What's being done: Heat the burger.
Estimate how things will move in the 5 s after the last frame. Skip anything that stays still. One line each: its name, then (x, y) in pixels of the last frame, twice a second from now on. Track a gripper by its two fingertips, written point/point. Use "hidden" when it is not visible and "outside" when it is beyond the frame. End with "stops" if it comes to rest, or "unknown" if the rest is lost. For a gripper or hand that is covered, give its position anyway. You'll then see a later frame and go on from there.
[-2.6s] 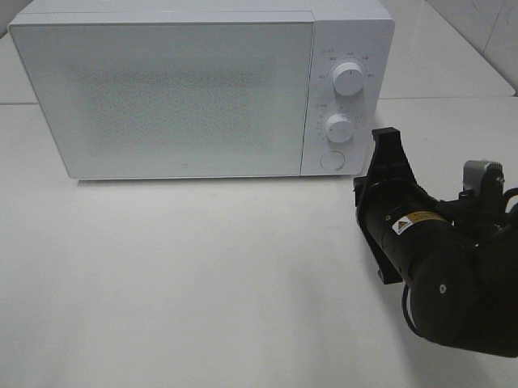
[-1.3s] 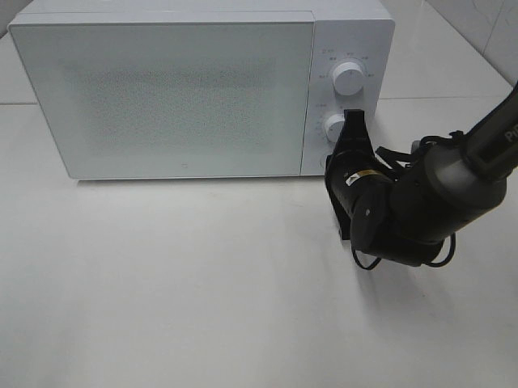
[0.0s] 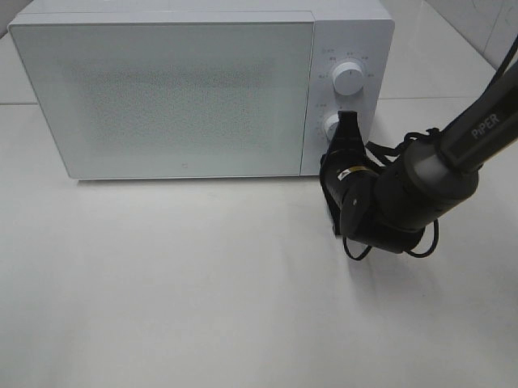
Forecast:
white microwave door: (171, 100) (165, 117) (127, 160) (112, 169) stops
right gripper: (331, 158)/(332, 164) (330, 156)/(331, 163) (330, 156)/(331, 162) (331, 156)/(332, 162) (333, 158)/(334, 166) (339, 172)/(339, 180) (336, 193)/(334, 199) (350, 211)/(350, 218) (364, 229)/(367, 236) (359, 229)/(365, 242) (359, 208)/(370, 215)

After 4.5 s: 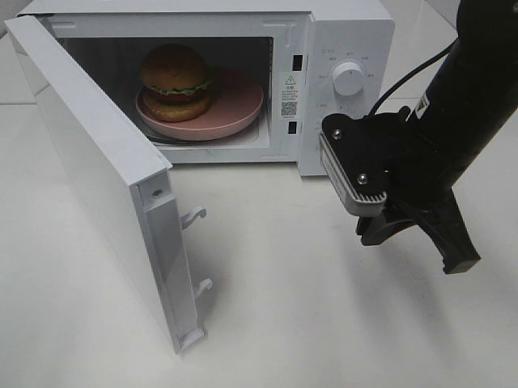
burger with lettuce and tomato: (176, 83) (176, 83) (176, 83) (176, 83) (176, 83) (176, 83) (176, 83) (176, 83) (184, 76) (190, 73) (182, 88)
right gripper: (359, 229)/(365, 242) (359, 208)/(370, 215) (335, 180)/(332, 209) (293, 142)/(292, 174) (262, 126)/(263, 157) (233, 123)/(230, 155) (222, 121)/(219, 154) (218, 122)/(216, 150) (217, 120)/(216, 135) (216, 121)/(215, 129) (224, 135)/(223, 144)

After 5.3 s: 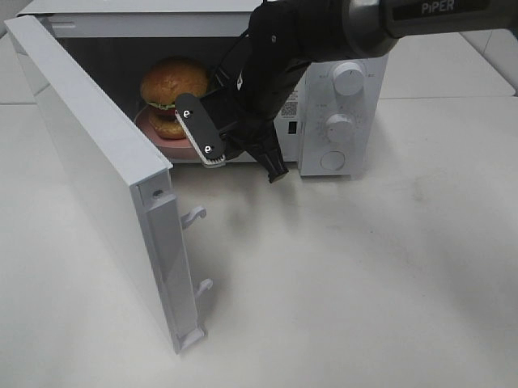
pink plate: (199, 121) (198, 129) (201, 141) (222, 157) (242, 163) (263, 168) (284, 172) (317, 184) (357, 204) (396, 224) (431, 225)
burger with lettuce and tomato: (177, 98) (175, 112) (176, 124) (195, 136) (217, 137) (239, 138) (260, 137) (289, 145) (323, 158) (356, 173) (390, 172)
right gripper: (228, 144)/(227, 152) (240, 150)/(240, 158) (247, 162)/(247, 171) (267, 181)/(268, 189) (287, 191)/(288, 200) (307, 201)/(308, 211) (326, 216)/(329, 225) (358, 237)/(363, 250) (398, 262)/(406, 279) (436, 286)/(447, 307) (465, 289)/(474, 310)

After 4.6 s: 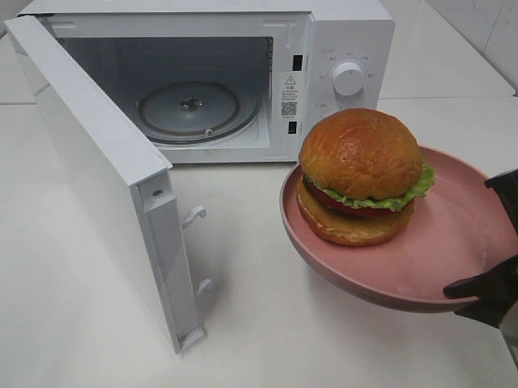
pink plate: (403, 228) (438, 224) (500, 205) (516, 189) hidden hidden hidden hidden hidden (516, 295) (516, 295)
burger with lettuce and tomato: (363, 176) (396, 172) (462, 151) (510, 136) hidden hidden hidden hidden hidden hidden hidden
right gripper: (444, 291)/(455, 312) (470, 288)/(479, 309) outside outside outside outside outside (515, 318)/(514, 331) (511, 318)/(507, 331) (500, 306)/(494, 321) (489, 307)/(490, 329)

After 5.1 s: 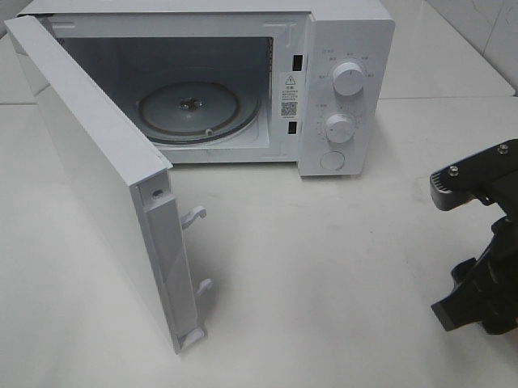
right gripper: (487, 308)/(490, 331) (511, 311)/(516, 334) outside outside outside outside outside outside outside outside outside

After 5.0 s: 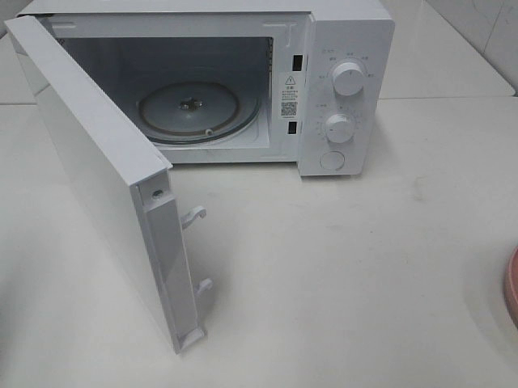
white microwave door: (109, 171) (109, 171) (109, 171) (113, 169) (133, 154) (159, 128) (166, 113) (169, 105) (171, 101) stops
left gripper: outside outside outside (27, 125)/(30, 131) (92, 122)/(96, 130) (146, 109)/(150, 117) (185, 96)/(190, 101) (227, 88)/(233, 92) (238, 84)/(244, 89) (236, 85)/(242, 90) (269, 165)/(274, 173)

